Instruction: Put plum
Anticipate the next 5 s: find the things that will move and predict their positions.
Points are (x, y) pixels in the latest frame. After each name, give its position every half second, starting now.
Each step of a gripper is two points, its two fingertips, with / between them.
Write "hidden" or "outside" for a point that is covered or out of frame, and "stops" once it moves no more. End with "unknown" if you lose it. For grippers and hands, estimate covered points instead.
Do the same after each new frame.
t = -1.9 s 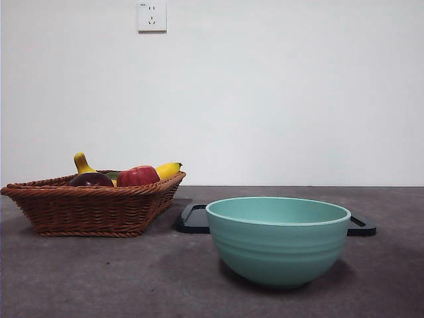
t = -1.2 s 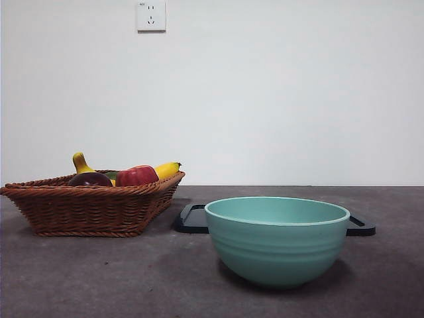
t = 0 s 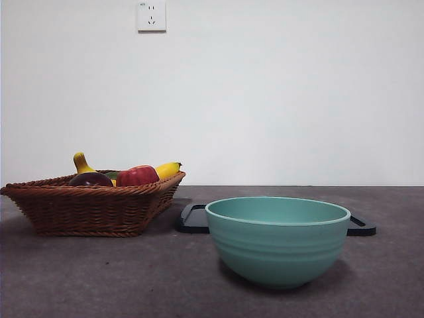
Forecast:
dark purple plum: (91, 191) (91, 191) (91, 191) (91, 191) (91, 191) (91, 190) (113, 108) (234, 114) (259, 183) (272, 223) (277, 226)
left gripper: outside outside outside (16, 77)/(62, 50) (65, 154)/(109, 147) (71, 190)/(111, 187) (90, 111)/(134, 107) (208, 121)/(259, 109) (235, 186)/(285, 183) (250, 224)/(299, 226) (258, 202)/(315, 204)

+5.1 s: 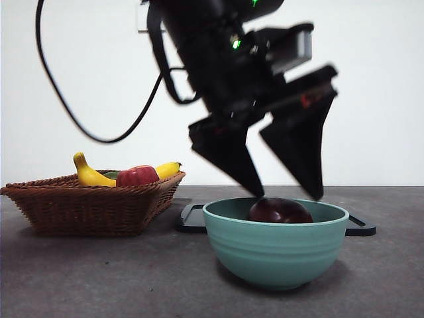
dark purple plum: (279, 227) (278, 228) (278, 228) (278, 228) (278, 228) (278, 228) (275, 215) (263, 166) (265, 154) (265, 190) (265, 193)
teal bowl: (276, 242) (276, 242) (276, 242) (276, 242) (276, 242) (276, 242) (273, 230) (257, 176) (260, 162) (262, 197) (261, 201)
left gripper: (260, 196)/(319, 199) (183, 24)/(229, 0) outside (27, 67)/(45, 0) stops
right gripper: outside outside outside outside (374, 80)/(408, 105) (315, 192)/(347, 204) (308, 210)/(318, 212) (292, 161)/(300, 163) (290, 151)/(296, 153) (290, 185)/(297, 187) (302, 149)/(314, 153)

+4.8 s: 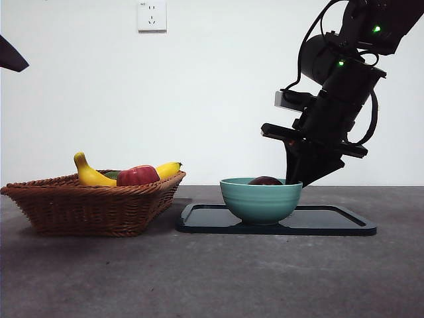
left gripper: (26, 68)/(45, 0) (27, 67)/(45, 0) (28, 66)/(45, 0) (28, 66)/(45, 0) (28, 66)/(45, 0) (64, 64)/(93, 0) (153, 69)/(190, 27) (219, 117)/(257, 97) (242, 167)/(279, 160) (251, 182)/(286, 178) (255, 188)/(285, 187)
right gripper: (289, 188)/(296, 189) (318, 100)/(336, 109) (348, 17)/(376, 34) (406, 36)/(423, 67) (409, 41)/(423, 73) (408, 41)/(423, 73) (408, 41)/(423, 72) (407, 40)/(423, 72) (408, 41)/(423, 73) stops

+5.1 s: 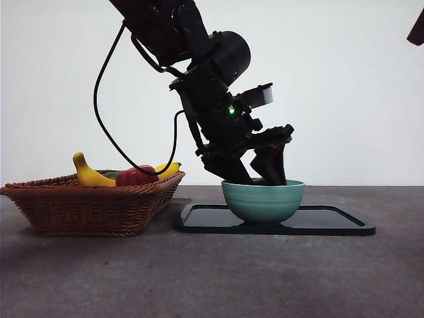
dark purple plum: (267, 193) (263, 173) (178, 66) (99, 32) (94, 152) (94, 189) stops
left gripper: (255, 189)/(284, 189) (247, 163)/(280, 167) (161, 62)/(195, 63) (78, 22)/(117, 18) (79, 143)/(113, 144) (80, 184)/(116, 186) (82, 98)/(119, 72) (34, 39)/(61, 1) (31, 40)/(58, 0) stops
right gripper: (411, 42)/(423, 74) (411, 42)/(423, 74) (411, 42)/(423, 74) (409, 42)/(423, 74) (408, 41)/(423, 72) (407, 40)/(423, 72) (407, 40)/(423, 72) (407, 40)/(423, 72) (392, 35)/(418, 65) (341, 53)/(371, 73) (297, 122)/(325, 132)

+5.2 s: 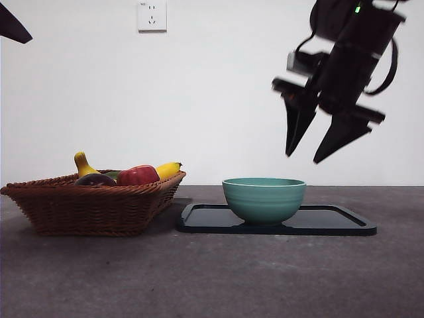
teal bowl: (264, 201) (263, 200) (263, 183) (275, 112) (284, 115) (279, 205) (275, 236) stops
left gripper: (30, 40)/(57, 0) (30, 40)/(57, 0) (31, 40)/(58, 0) (33, 38)/(60, 0) (33, 38)/(60, 0) (33, 38)/(60, 0) (33, 38)/(60, 0) (29, 41)/(56, 0) (28, 42)/(55, 0) (28, 42)/(55, 0) (42, 14)/(64, 0)
right gripper: (288, 156)/(316, 162) (288, 187)/(307, 191) (294, 171)/(300, 172) (308, 100)/(315, 102) (320, 100)/(329, 102) (315, 184)/(323, 187) (303, 212)/(325, 212) (298, 126)/(330, 138) (342, 30)/(373, 65) (383, 8)/(412, 51) (374, 0)/(398, 32)

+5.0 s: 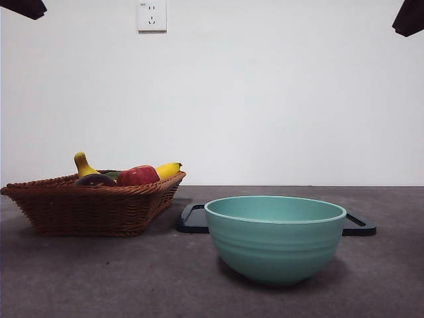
right gripper: (374, 0)/(398, 32) (374, 0)/(398, 32) (374, 0)/(398, 32) (374, 0)/(398, 32) (372, 0)/(396, 31) (368, 0)/(392, 28) (368, 0)/(392, 28) (368, 0)/(392, 28) (370, 0)/(393, 23) (372, 0)/(395, 15) outside

